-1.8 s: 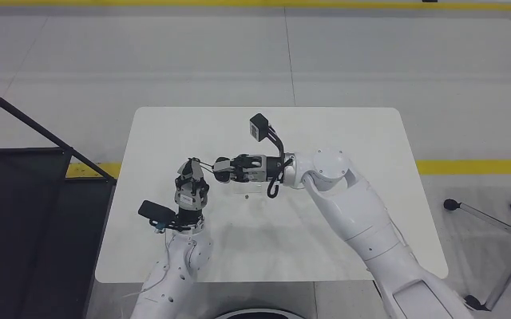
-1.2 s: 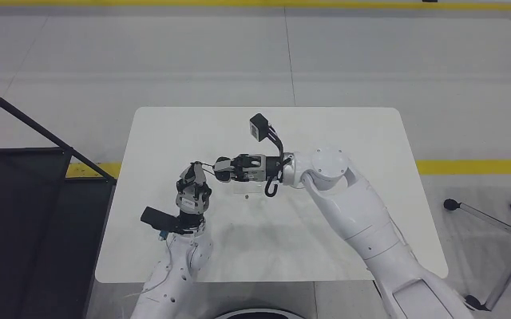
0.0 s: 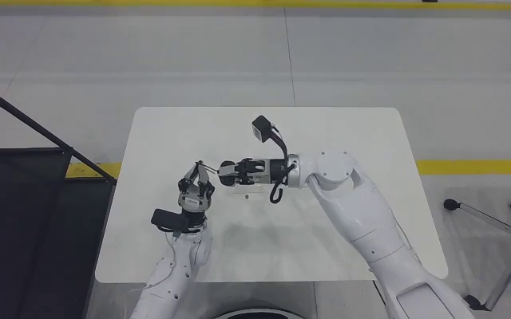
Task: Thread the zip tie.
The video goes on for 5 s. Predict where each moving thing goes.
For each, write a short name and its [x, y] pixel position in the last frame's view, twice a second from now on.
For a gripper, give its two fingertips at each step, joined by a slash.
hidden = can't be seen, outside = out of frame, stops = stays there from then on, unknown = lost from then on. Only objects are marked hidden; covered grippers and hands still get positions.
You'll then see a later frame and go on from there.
black zip tie: [212, 168] [216, 169] [218, 170] [220, 171] [223, 170] [229, 171] [233, 166] [226, 165] [215, 168] stops
robot's left gripper: [197, 160]/[198, 160] [205, 161]/[206, 161] [207, 166]/[207, 166] [207, 164]/[207, 164] [212, 166]/[212, 166] [204, 162]/[204, 162] [200, 159]/[201, 159] [185, 155]/[185, 155] [193, 159]/[194, 159] stops
robot's right gripper: [216, 171]/[216, 171] [220, 175]/[220, 175] [224, 170]/[224, 170] [225, 171]/[225, 171] [226, 174]/[226, 174] [232, 169]/[234, 171] [234, 160]/[243, 173] [239, 161]/[239, 161] [220, 171]/[220, 171] stops

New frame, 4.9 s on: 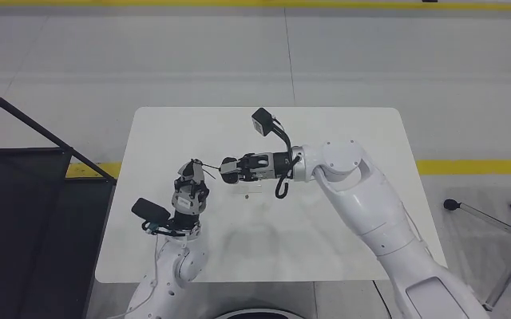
black zip tie: [212, 167] [212, 164] [212, 165] [212, 167] [212, 167] [212, 167] [210, 167] [209, 167] [208, 167] [197, 163] [194, 156]
robot's left gripper: [194, 158]/[194, 158] [194, 158]/[195, 158] [193, 158]/[194, 158] [194, 160]/[194, 160] [194, 160]/[194, 160] [195, 160]/[195, 160] [196, 160]/[196, 160] [201, 162]/[201, 162] [200, 161]/[200, 162] [187, 157]/[187, 157] [181, 153]/[181, 153]
robot's right gripper: [217, 169]/[218, 169] [218, 167]/[218, 167] [218, 168]/[218, 168] [217, 169]/[217, 169] [218, 170]/[218, 170] [217, 169]/[217, 169] [216, 170]/[216, 170] [215, 169]/[215, 169] [211, 164]/[222, 175] [226, 145]/[238, 166] [235, 140]/[242, 161]

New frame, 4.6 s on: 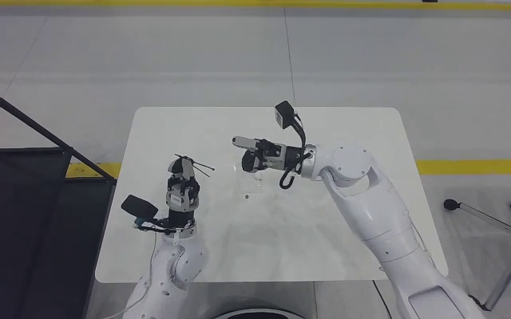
black zip tie: [196, 167] [199, 163] [202, 162] [205, 163] [207, 162] [208, 162] [208, 161] [215, 152] [226, 144] [230, 143] [230, 143]
black zip tie: [195, 162] [194, 154] [196, 152] [198, 152] [201, 152] [202, 152] [202, 153] [212, 144] [226, 136] stops
robot's left gripper: [183, 155]/[183, 155] [180, 151]/[180, 151] [186, 147]/[186, 147] [189, 147]/[190, 147] [193, 147]/[193, 147] [194, 148]/[194, 148] [195, 149]/[195, 149] [178, 152]/[195, 150] [176, 156]/[197, 154] stops
robot's right gripper: [234, 139]/[243, 161] [237, 145]/[241, 161] [240, 160]/[240, 164] [231, 167]/[236, 170] [220, 170]/[223, 173] [215, 170]/[218, 172] [214, 171]/[215, 171] [223, 160]/[223, 160] [241, 155]/[241, 155] stops

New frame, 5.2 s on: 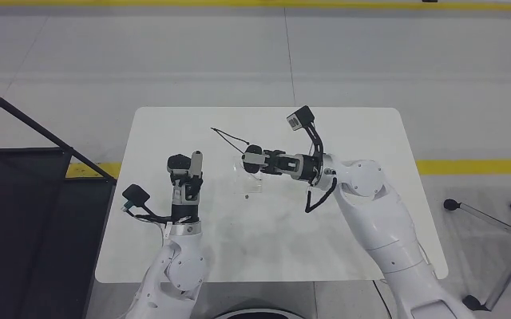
black zip tie: [230, 143] [229, 144] [229, 144] [229, 144] [231, 158] [232, 165] [233, 169] [232, 166] stops
black zip tie: [230, 136] [229, 137] [230, 137] [230, 137] [231, 151] [233, 159] [235, 163] [234, 159] [234, 157] stops
robot's left gripper: [176, 156]/[197, 154] [176, 156]/[197, 154] [176, 156]/[197, 154] [176, 156]/[197, 154] [179, 156]/[194, 151] [197, 161]/[192, 145] [222, 165]/[187, 140] [224, 164]/[192, 142] [220, 153]/[206, 143] [217, 151]/[210, 146] [211, 150]/[211, 150]
robot's right gripper: [241, 156]/[241, 156] [240, 158]/[240, 158] [240, 158]/[240, 158] [240, 158]/[240, 158] [241, 168]/[240, 168] [245, 181]/[244, 181] [244, 180]/[244, 180] [245, 178]/[245, 178] [245, 176]/[245, 176] [244, 177]/[244, 178] [248, 174]/[247, 174]

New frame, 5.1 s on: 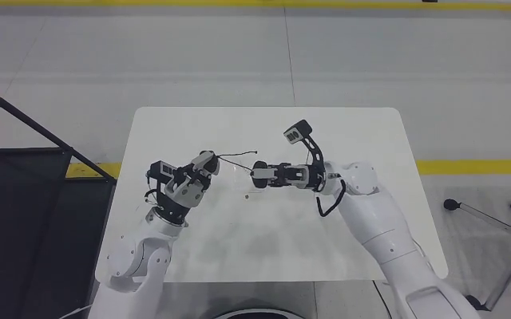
black zip tie: [234, 163] [247, 158] [265, 144] [276, 133] [260, 144] [253, 149] [246, 154] [247, 154] [252, 153] [255, 154] [249, 154]
black zip tie: [231, 154] [227, 156] [245, 133] [258, 115] [234, 135] [228, 139] [222, 143] [221, 147] [222, 150] [225, 152] [230, 152]
robot's left gripper: [211, 150]/[211, 150] [212, 153]/[211, 153] [210, 157]/[210, 157] [210, 159]/[210, 159] [218, 157]/[205, 148] [231, 161]/[191, 135] [228, 147]/[212, 135] [220, 143]/[219, 143] [218, 145]/[217, 145] [221, 148]/[220, 148] [199, 156]/[177, 136]
robot's right gripper: [249, 173]/[249, 173] [261, 162]/[261, 162] [277, 153]/[277, 153] [287, 146]/[287, 146] [268, 159]/[268, 159] [260, 163]/[259, 163] [258, 166]/[258, 166] [257, 168]/[257, 168] [270, 156]/[270, 156] [269, 162]/[269, 162] [256, 158]/[256, 158]

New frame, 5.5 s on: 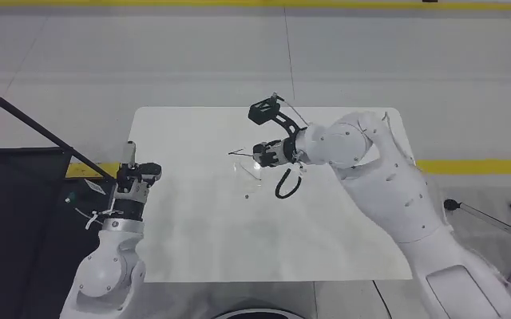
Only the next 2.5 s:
robot's right gripper: [252, 158]/[252, 157] [251, 162]/[251, 162] [260, 164]/[260, 163] [249, 176]/[249, 176] [241, 183]/[248, 172] [233, 190]/[254, 161]

